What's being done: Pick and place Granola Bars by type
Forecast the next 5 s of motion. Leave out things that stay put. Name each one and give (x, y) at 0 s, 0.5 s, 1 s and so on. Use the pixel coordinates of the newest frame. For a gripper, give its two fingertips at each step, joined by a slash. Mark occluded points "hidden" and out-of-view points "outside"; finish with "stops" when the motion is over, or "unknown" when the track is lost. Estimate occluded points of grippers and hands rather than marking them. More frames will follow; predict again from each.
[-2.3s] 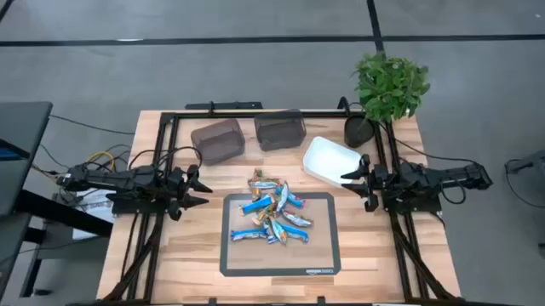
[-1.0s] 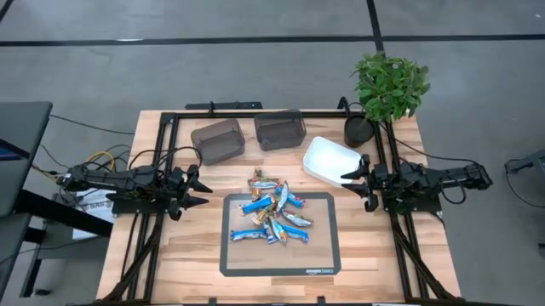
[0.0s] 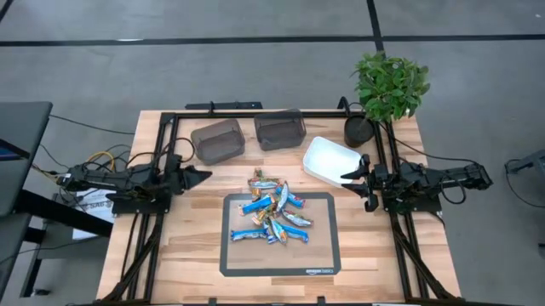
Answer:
blue granola bar: (256, 205) (256, 205) (256, 205) (256, 205) (256, 205) (256, 201) (255, 195) (255, 189) hidden hidden hidden
robot's left gripper: (213, 172)/(211, 174) (205, 153)/(202, 154) (245, 168)/(248, 173) (254, 198)/(258, 204) (243, 198)/(246, 207) (248, 204)/(250, 213) (247, 204)/(250, 211) (244, 191)/(246, 194) (216, 144)/(220, 146) (211, 137)/(215, 138) (218, 146)/(226, 149)
robot's right gripper: (341, 185)/(340, 178) (342, 183)/(341, 176) (358, 150)/(354, 150) (332, 171)/(333, 167) (317, 186)/(318, 179) (316, 187)/(318, 180) (315, 188)/(317, 182) (314, 188)/(316, 181) (302, 162)/(305, 156) (300, 155)/(304, 149) (300, 155)/(303, 149)

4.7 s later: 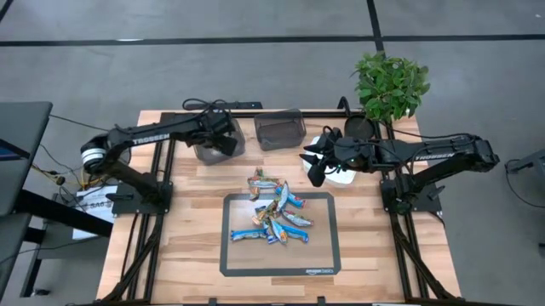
brown granola bar: (255, 184) (255, 184) (255, 184) hidden hidden hidden hidden hidden hidden (213, 148) (213, 148)
robot's left gripper: (212, 139)/(219, 142) (230, 160)/(238, 162) (251, 185)/(257, 187) (254, 193)/(261, 195) (251, 187)/(258, 189) (254, 189)/(260, 191) (251, 183)/(255, 183) (222, 145)/(226, 145) (213, 137)/(218, 137) (215, 137)/(224, 139) (246, 195)/(249, 200)
robot's right gripper: (300, 155)/(303, 149) (300, 156)/(303, 150) (304, 178)/(305, 171) (310, 190)/(310, 183) (310, 190)/(310, 183) (310, 190)/(310, 183) (308, 187)/(308, 180) (300, 176)/(301, 169) (298, 154)/(301, 147) (298, 155)/(300, 148) (303, 171)/(304, 164)

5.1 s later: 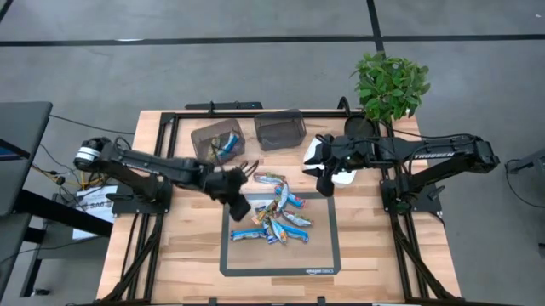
brown granola bar: (265, 212) (265, 212) (265, 212) (266, 211) (267, 211) hidden hidden hidden hidden (219, 145) (220, 144)
robot's left gripper: (245, 201)/(249, 206) (250, 209)/(255, 217) (256, 208)/(262, 216) (258, 209)/(263, 217) (260, 212)/(264, 218) (261, 217)/(262, 217) (254, 199)/(255, 199) (224, 148)/(225, 148) (212, 134)/(217, 135) (237, 145)/(244, 148) (257, 179)/(261, 185)
robot's right gripper: (303, 172)/(304, 165) (304, 181)/(305, 174) (305, 183)/(305, 176) (304, 183)/(305, 175) (304, 182)/(304, 175) (304, 183)/(305, 175) (303, 177)/(304, 170) (298, 153)/(301, 146) (299, 150)/(302, 143) (298, 166)/(300, 159) (304, 201)/(304, 194)

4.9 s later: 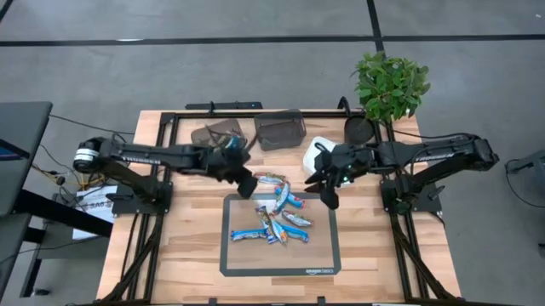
blue granola bar: (292, 232) (292, 232) (292, 232) (292, 232) (291, 232) (270, 216) (244, 196) (240, 191) (236, 186) (232, 181) (229, 175)
silver and blue granola bar: (278, 229) (278, 229) (278, 229) hidden hidden hidden (262, 226) stops
robot's left gripper: (253, 174)/(258, 180) (255, 203)/(256, 212) (234, 212)/(234, 222) (222, 213)/(222, 222) (221, 218)/(220, 227) (222, 216)/(221, 225) (227, 197)/(229, 204) (227, 176)/(233, 184) (233, 173)/(237, 180) (234, 172)/(237, 176) (230, 167)/(232, 168)
robot's right gripper: (305, 192)/(305, 186) (282, 212)/(284, 206) (276, 219)/(280, 214) (278, 229)/(282, 224) (276, 230)/(280, 225) (270, 227)/(271, 226) (243, 199)/(243, 198) (239, 192)/(239, 191) (234, 187)/(234, 186) (233, 184)/(233, 183) (234, 181)/(237, 175)

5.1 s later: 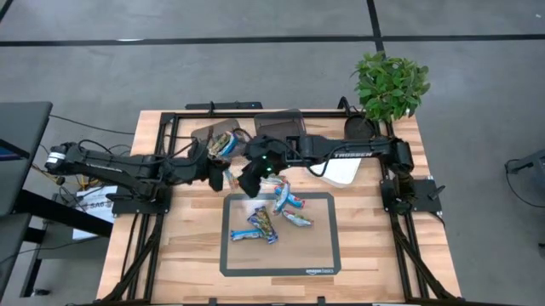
blue granola bar: (228, 174) (222, 163) (216, 153) (213, 146) stops
robot's left gripper: (228, 160)/(229, 162) (208, 131)/(211, 132) (210, 134)/(217, 136) (228, 143)/(233, 145) (242, 176)/(244, 181) (241, 184)/(243, 189) (245, 180)/(247, 184) stops
robot's right gripper: (238, 180)/(243, 172) (258, 163)/(263, 154) (265, 150)/(270, 141) (262, 165)/(266, 156) (280, 199)/(280, 190) (312, 216)/(314, 208) (309, 225)/(310, 217) (305, 228)/(306, 221) (302, 230)/(302, 223) (301, 223)/(301, 221) (299, 219)/(299, 219)

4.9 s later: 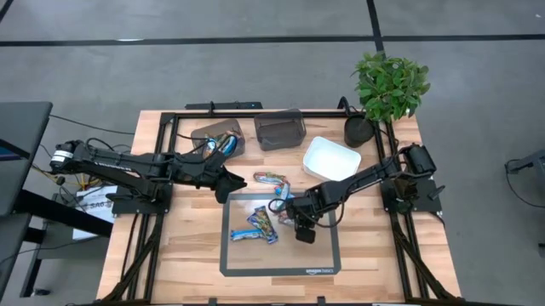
silver granola bar with red ends: (294, 220) hidden hidden hidden (333, 172) stops
robot's left gripper: (245, 180)/(247, 184) (245, 180)/(247, 184) (248, 181)/(249, 186) (261, 178)/(262, 184) (273, 165)/(274, 170) (268, 166)/(270, 171) (264, 180)/(266, 184) (256, 186)/(259, 190) (246, 182)/(249, 185) stops
robot's right gripper: (300, 220)/(300, 220) (288, 209)/(288, 209) (303, 167)/(303, 167) (330, 163)/(330, 163) (336, 167)/(337, 166) (318, 169)/(325, 163) (303, 189)/(304, 179) (291, 196)/(289, 187) (287, 197)/(284, 189) (292, 196)/(290, 189) (291, 192)/(291, 192)

